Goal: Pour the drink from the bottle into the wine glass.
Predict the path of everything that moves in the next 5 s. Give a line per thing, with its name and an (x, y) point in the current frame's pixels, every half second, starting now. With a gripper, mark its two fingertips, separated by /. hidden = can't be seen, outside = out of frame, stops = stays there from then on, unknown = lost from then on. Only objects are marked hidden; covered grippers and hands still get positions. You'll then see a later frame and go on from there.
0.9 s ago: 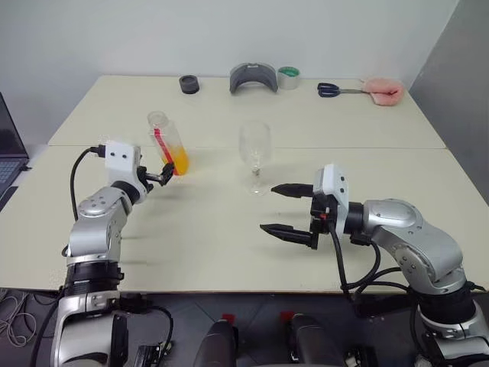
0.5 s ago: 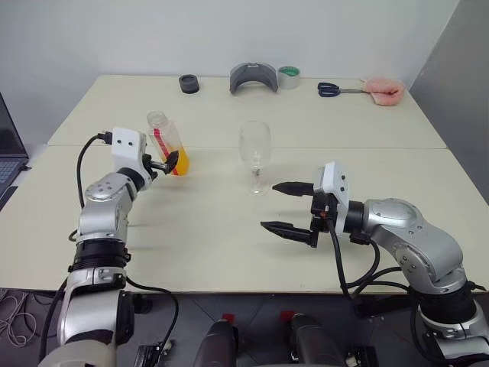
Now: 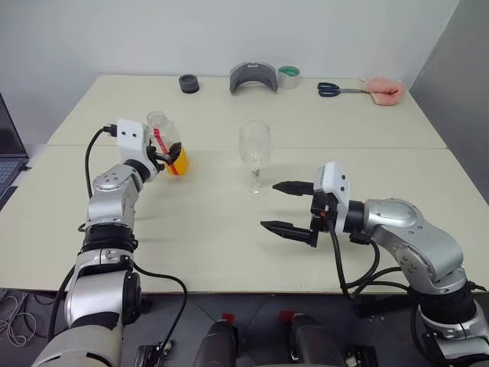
clear bottle of orange drink: (169, 144) (169, 140) (181, 129) (212, 112) (224, 100) (223, 100) (222, 97) (221, 92) (220, 87) (220, 85) (219, 82)
left gripper: (145, 139)/(181, 142) (150, 135)/(177, 138) (163, 123)/(190, 128) (199, 103)/(224, 116) (216, 90)/(234, 111) (225, 87)/(228, 116) (226, 84)/(224, 113) (226, 80)/(223, 110) (225, 74)/(222, 105) (224, 72)/(222, 103) (222, 69)/(221, 100)
right gripper: (272, 187)/(260, 222) (273, 175)/(259, 209) (284, 164)/(266, 197) (296, 144)/(272, 173) (295, 146)/(270, 171) (294, 142)/(268, 167) (293, 142)/(267, 168) (293, 143)/(267, 168) (294, 147)/(269, 172) (297, 151)/(272, 175) (298, 151)/(273, 174)

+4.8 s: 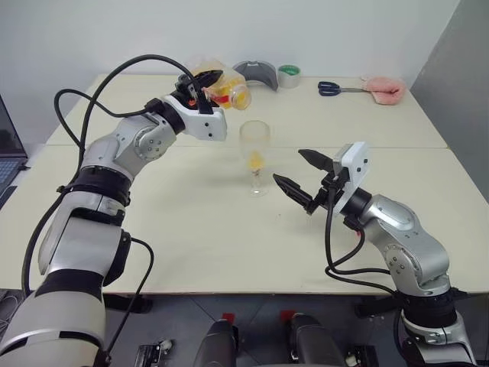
clear bottle of orange drink: (219, 84) (218, 79) (216, 75) (215, 71) (215, 71) (216, 73) (216, 80) (181, 124) (155, 157) (154, 159) (151, 160)
left gripper: (223, 71)/(222, 102) (221, 67)/(220, 97) (220, 63)/(219, 93) (220, 59)/(219, 90) (222, 59)/(220, 90) (221, 61)/(220, 92) (217, 67)/(220, 96) (170, 116)/(187, 129) (137, 152)/(164, 154) (136, 159)/(167, 162) (131, 171)/(168, 176)
right gripper: (298, 151)/(273, 174) (298, 153)/(273, 176) (297, 154)/(272, 177) (295, 155)/(270, 178) (293, 155)/(268, 180) (292, 156)/(267, 180) (292, 155)/(266, 179) (279, 160)/(256, 187) (266, 165)/(246, 194) (263, 167)/(243, 197) (272, 171)/(253, 200)

